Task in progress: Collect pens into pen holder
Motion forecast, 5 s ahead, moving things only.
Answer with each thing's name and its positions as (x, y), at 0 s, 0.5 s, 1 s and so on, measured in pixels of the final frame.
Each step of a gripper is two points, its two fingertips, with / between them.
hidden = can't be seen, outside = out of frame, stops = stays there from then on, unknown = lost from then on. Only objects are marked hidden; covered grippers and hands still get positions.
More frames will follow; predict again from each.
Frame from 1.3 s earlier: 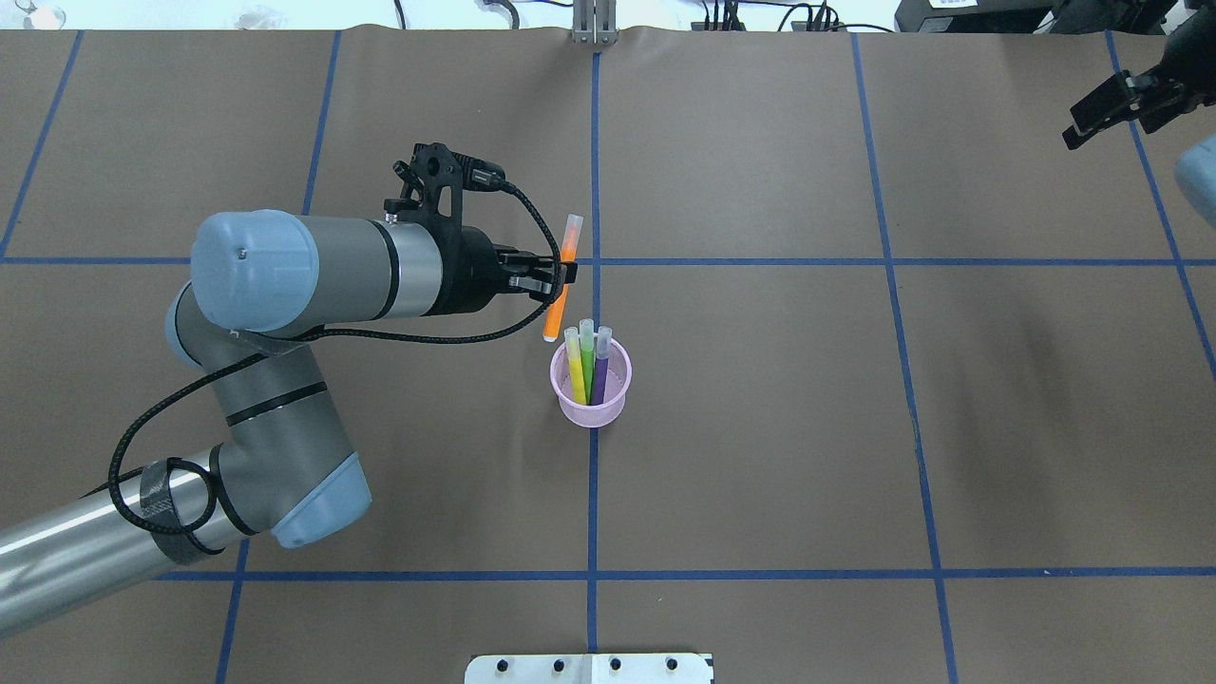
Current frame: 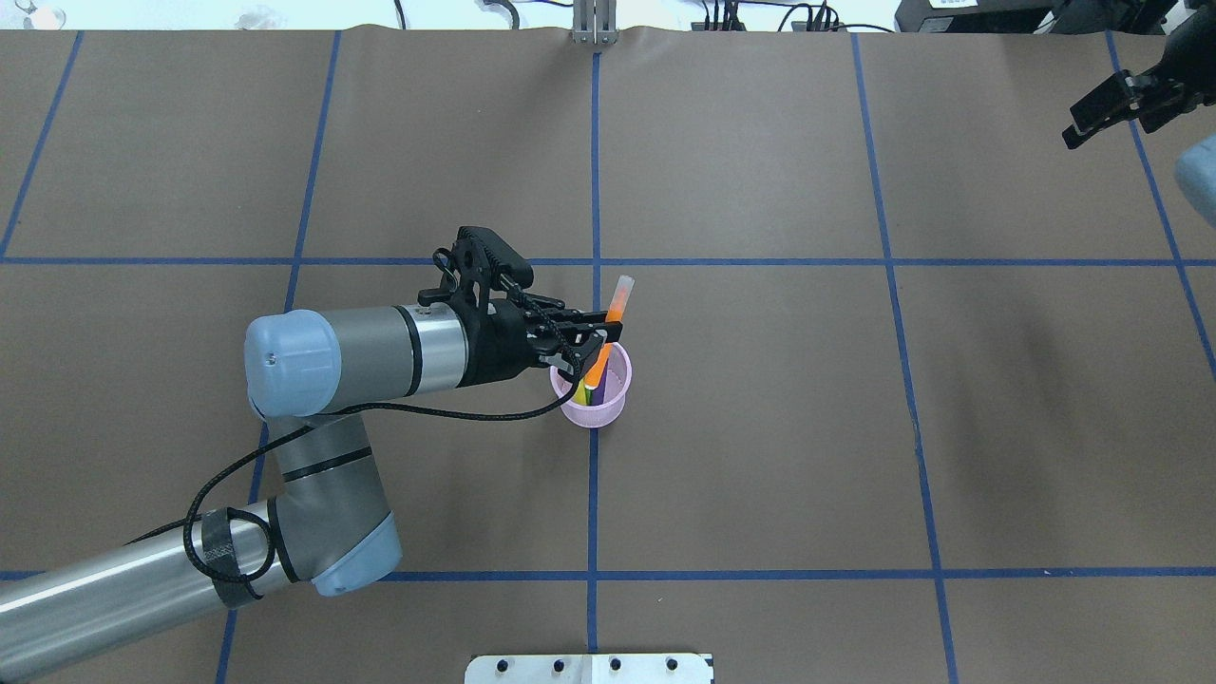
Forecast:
orange highlighter pen: (608, 332) (610, 348) (612, 363) (614, 378) stops
robot's left gripper: (613, 321)/(622, 329) (604, 315)/(628, 337) (582, 303)/(629, 345) (483, 228)/(532, 261) (257, 138)/(300, 172) (7, 90)/(55, 122) outside outside outside outside outside
robot's right gripper: (1070, 141)/(1142, 126) (1071, 142)/(1143, 126) (1072, 141)/(1144, 125) (1117, 128)/(1190, 113) outside outside outside outside outside outside outside

